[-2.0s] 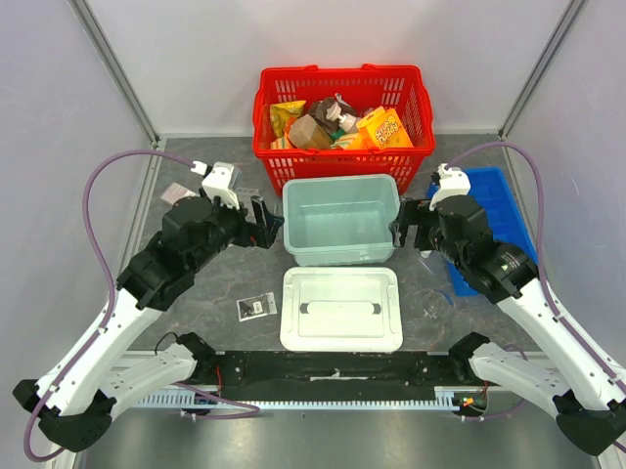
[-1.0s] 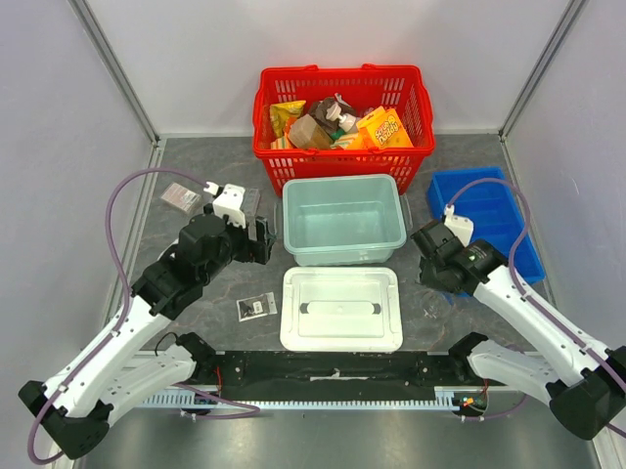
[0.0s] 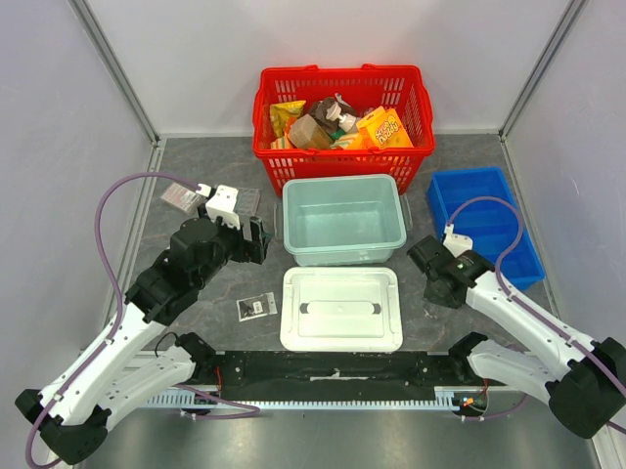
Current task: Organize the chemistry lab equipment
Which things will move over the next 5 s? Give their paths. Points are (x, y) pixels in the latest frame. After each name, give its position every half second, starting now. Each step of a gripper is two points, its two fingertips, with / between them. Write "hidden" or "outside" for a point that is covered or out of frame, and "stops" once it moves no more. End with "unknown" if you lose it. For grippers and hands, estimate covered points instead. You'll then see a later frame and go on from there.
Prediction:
round glass flask: (435, 305) (435, 270) (412, 223) (374, 210) (369, 224) stops
robot's left gripper: (239, 224)/(270, 232) (239, 224)/(269, 232) (239, 224)/(268, 232) (238, 225)/(267, 232) (238, 225)/(267, 233) (237, 225)/(266, 232) (232, 224)/(261, 228) (223, 206)/(246, 201) (246, 223)/(263, 219) (251, 227)/(266, 223) (252, 223)/(265, 219)
robot's right gripper: (434, 298)/(444, 301) (439, 278)/(448, 281) (417, 200)/(427, 201) (369, 203)/(377, 202) (366, 220)/(373, 219) (369, 221)/(376, 219) (361, 216)/(375, 213) (355, 195)/(385, 187) (366, 200)/(400, 190) stops

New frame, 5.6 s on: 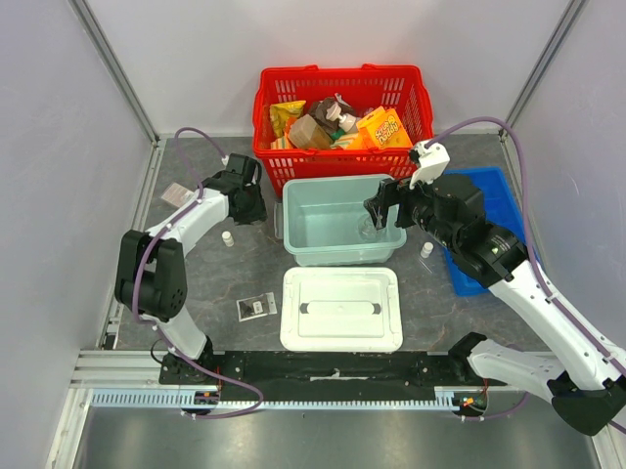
small glass flask: (256, 222) (256, 222) (251, 202) (289, 208) (337, 218) (344, 232) stops
robot's left gripper: (252, 221)/(263, 219) (251, 223)/(261, 221) (239, 205)/(251, 203) (292, 184)/(304, 185) (334, 212)/(345, 214) (344, 222)/(354, 225) (344, 226)/(354, 229) (343, 226)/(355, 229) (339, 214)/(354, 219) (269, 178)/(297, 174) (167, 248)/(179, 234)
robot's right gripper: (366, 202)/(399, 191) (366, 201)/(399, 191) (367, 204)/(400, 194) (374, 213)/(407, 203) (386, 212)/(422, 204) (388, 211)/(424, 204) (387, 212)/(423, 205) (388, 212)/(424, 205) (388, 212)/(424, 205) (387, 213)/(422, 205) (383, 215)/(418, 207)

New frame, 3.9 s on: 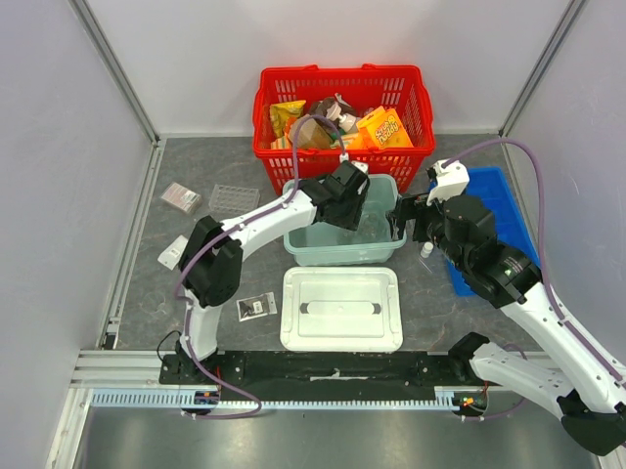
glass beaker: (158, 297) (158, 297) (158, 297) (158, 297) (158, 297) (158, 297) (158, 294) (175, 241) (230, 186) hidden hidden
robot's left gripper: (341, 222)/(355, 226) (295, 179)/(325, 180) (176, 238)/(191, 223) (152, 280)/(158, 264) (156, 296)/(160, 282) (160, 295)/(163, 287) (161, 293)/(161, 293) (160, 232)/(160, 232) (259, 176)/(259, 176) (315, 202)/(315, 202) (317, 216)/(317, 216)

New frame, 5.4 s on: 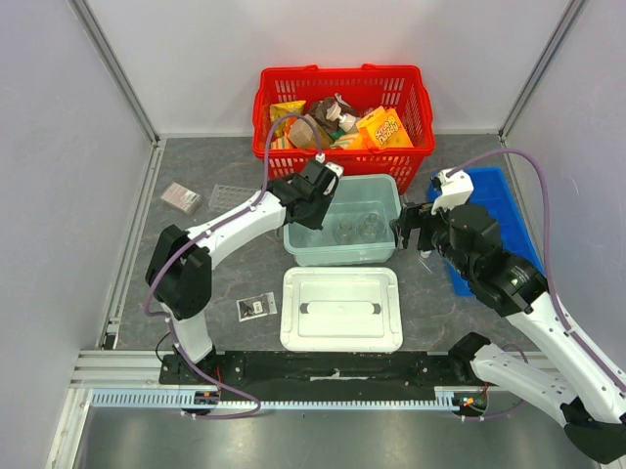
small white vial: (426, 250) (426, 250) (426, 250) (426, 250) hidden (426, 250) (426, 250) (426, 250) (426, 250) (427, 248) (433, 226)
robot's left gripper: (316, 223)/(316, 223) (314, 228)/(318, 230) (312, 227)/(319, 230) (296, 188)/(316, 194) (247, 221)/(275, 228) (237, 220)/(263, 228) (228, 218)/(255, 224) (223, 218)/(250, 223) stops
robot's right gripper: (392, 221)/(428, 214) (392, 223)/(428, 215) (392, 223)/(428, 216) (390, 227)/(424, 219) (396, 237)/(430, 234) (430, 235)/(450, 236) (426, 234)/(441, 235) (423, 243)/(436, 244) (422, 245)/(435, 246) (424, 245)/(433, 246) (431, 217)/(439, 218)

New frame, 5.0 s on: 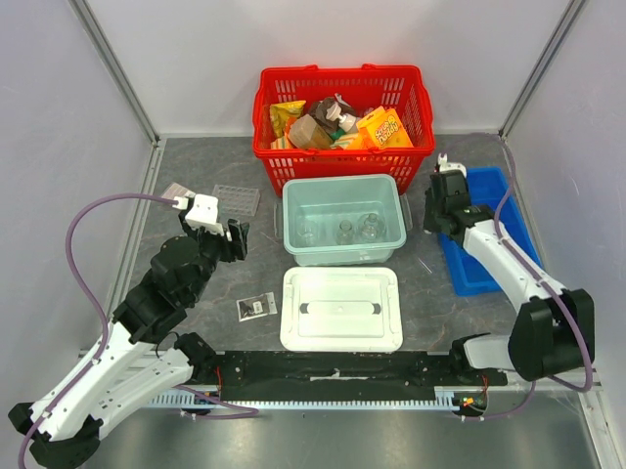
small white vial: (429, 228) (467, 213) (484, 215) (476, 216) (474, 216) hidden (474, 216) hidden hidden hidden (474, 216)
small white vial: hidden hidden hidden hidden hidden (227, 238) (227, 238) (235, 231) (244, 223) (253, 215) (280, 233)
robot's left gripper: (221, 217)/(248, 222) (221, 217)/(248, 222) (222, 217)/(248, 223) (223, 217)/(250, 222) (216, 222)/(242, 221) (208, 227)/(226, 221) (218, 231)/(231, 227) (222, 237)/(231, 234) (226, 235)/(231, 233) (242, 211)/(247, 210) (275, 233)/(278, 231)
robot's right gripper: (429, 222)/(437, 223) (470, 201)/(478, 203) (484, 210)/(492, 212) (482, 210)/(495, 214) (461, 183)/(477, 187) (423, 183)/(439, 185) (425, 180)/(442, 181) (426, 180)/(443, 181) (416, 181)/(436, 178) (357, 214)/(372, 194) (303, 257)/(310, 226)

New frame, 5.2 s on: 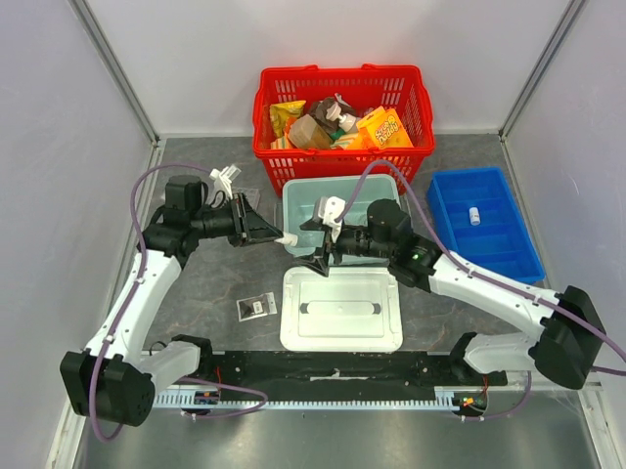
small white vial: (288, 239) (289, 241) (293, 238) (306, 222) hidden (466, 211) (465, 220) (459, 222) (461, 223) hidden hidden
robot's left gripper: (279, 235)/(281, 234) (282, 238)/(284, 237) (283, 238)/(285, 236) (278, 235)/(288, 229) (245, 228)/(266, 223) (221, 244)/(246, 238) (218, 242)/(243, 235) (218, 242)/(243, 235) (220, 243)/(244, 237) (223, 241)/(247, 236) (225, 241)/(249, 237)
robot's right gripper: (293, 259)/(299, 228) (286, 249)/(290, 234) (287, 246)/(290, 236) (309, 224)/(312, 217) (453, 168)/(462, 169) (465, 206)/(472, 208) (464, 218)/(471, 221) (461, 217)/(473, 221) (436, 206)/(452, 206) (425, 236)/(437, 235) (422, 249)/(434, 248)

